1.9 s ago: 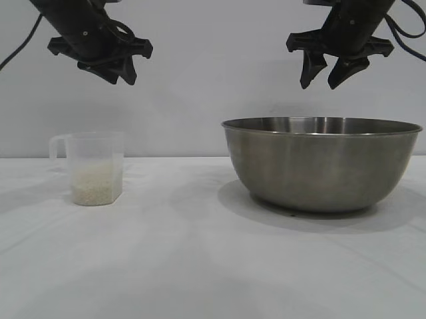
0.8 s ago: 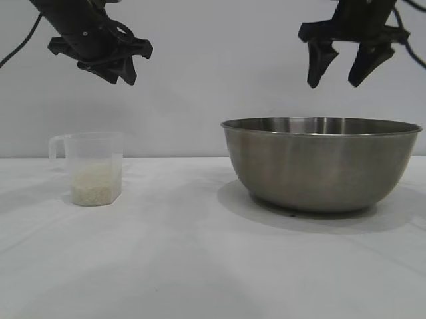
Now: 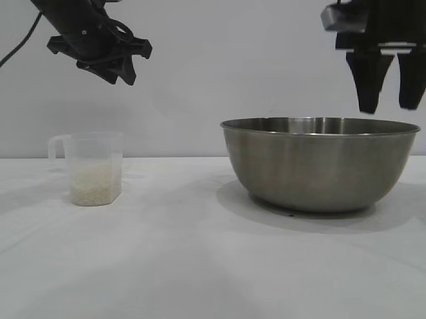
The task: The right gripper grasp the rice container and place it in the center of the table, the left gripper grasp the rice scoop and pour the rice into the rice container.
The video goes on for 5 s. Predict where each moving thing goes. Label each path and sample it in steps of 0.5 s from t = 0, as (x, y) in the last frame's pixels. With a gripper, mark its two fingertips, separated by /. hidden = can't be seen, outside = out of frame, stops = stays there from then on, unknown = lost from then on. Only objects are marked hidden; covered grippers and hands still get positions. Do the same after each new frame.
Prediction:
stainless steel bowl: (322, 163) (310, 163) (299, 163) (269, 164) (262, 165) (256, 165) stops
left gripper: (114, 83)/(132, 84) (114, 83)/(132, 84) (114, 83)/(132, 84) (114, 83)/(132, 84) (114, 83)/(132, 84) (114, 83)/(132, 83) (113, 82)/(131, 83) (112, 77)/(132, 79) (109, 73)/(130, 75) (108, 68)/(129, 70) (108, 63)/(129, 65)
right gripper: (367, 112)/(409, 108) (367, 124)/(393, 122) (366, 136)/(378, 135) (337, 133)/(347, 131) (326, 91)/(356, 90) (331, 58)/(378, 56) outside outside outside outside outside

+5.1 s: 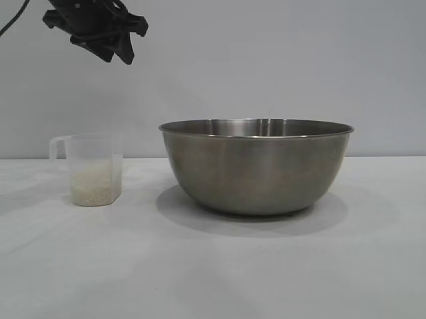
clear plastic measuring cup: (93, 168) (93, 168) (93, 168) (93, 168) (93, 168) (93, 168) (93, 168) (95, 164) (100, 156) (122, 96) (190, 55)
left gripper: (109, 62)/(129, 64) (92, 77)/(114, 77) (19, 66)/(48, 66) (0, 97)/(9, 96) (20, 140)/(27, 155) (35, 160)/(41, 171) (48, 156)/(57, 171) (67, 146)/(74, 159) (87, 134)/(93, 147) (121, 69)/(115, 90) (202, 21)/(196, 37)

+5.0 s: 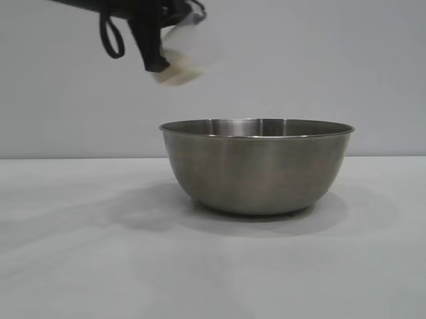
clear plastic measuring cup: (187, 52) (220, 85) (218, 81) (173, 36) (101, 101) (89, 152) (93, 167) (96, 170) stops
left gripper: (196, 19)/(190, 35) (264, 52)/(260, 61) (261, 56)/(255, 64) (194, 15)/(195, 22) (112, 80)/(116, 88) (96, 137)/(100, 146) (86, 152)/(92, 164) (74, 152)/(82, 165) (55, 124)/(63, 137) (22, 98)/(27, 108) outside

